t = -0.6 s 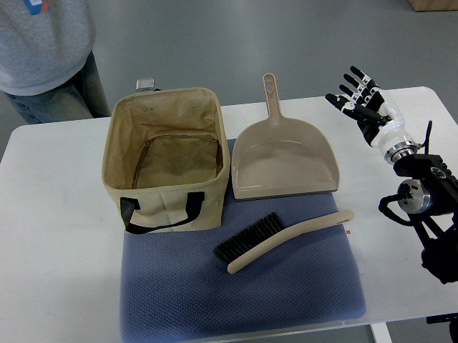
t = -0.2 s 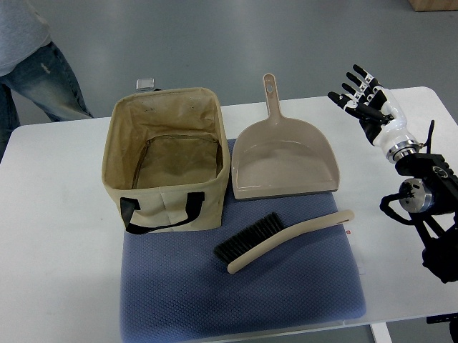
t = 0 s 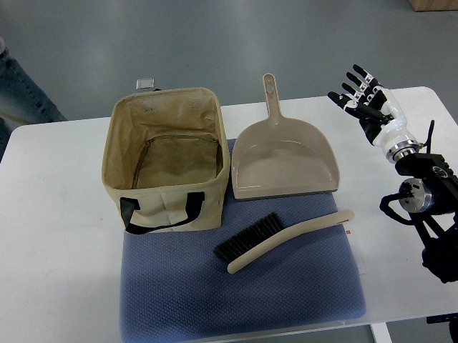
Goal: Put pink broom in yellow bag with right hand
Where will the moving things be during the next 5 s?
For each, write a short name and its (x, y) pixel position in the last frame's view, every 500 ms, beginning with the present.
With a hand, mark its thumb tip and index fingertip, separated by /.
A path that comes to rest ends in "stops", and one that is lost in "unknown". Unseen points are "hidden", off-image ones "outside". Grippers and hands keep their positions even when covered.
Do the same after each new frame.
white and black five-fingered robot hand: (346, 109)/(329, 94) (347, 108)/(330, 93) (348, 107)/(330, 92) (344, 107)/(325, 92) (337, 115)/(321, 94) (325, 134)/(317, 99) (313, 165)/(303, 117) (303, 231)/(264, 183) (306, 242)/(271, 208) (309, 240)/(284, 219) (308, 234)/(291, 222)

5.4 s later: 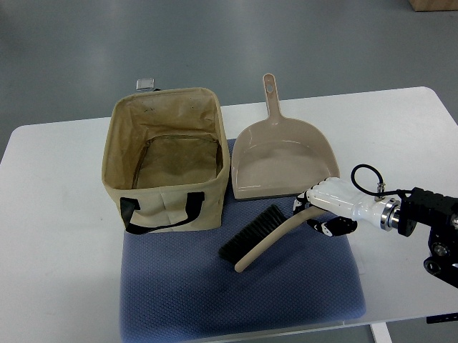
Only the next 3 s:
pink broom with black bristles: (279, 230) (296, 155) (285, 76) (222, 84) (191, 118) (191, 133) (192, 133)
white and black five-fingered robot hand: (308, 222)/(294, 212) (326, 141)/(314, 132) (319, 58)/(305, 49) (257, 61)/(243, 52) (249, 84)/(217, 49) (298, 78)/(289, 41) (337, 66)/(356, 55)

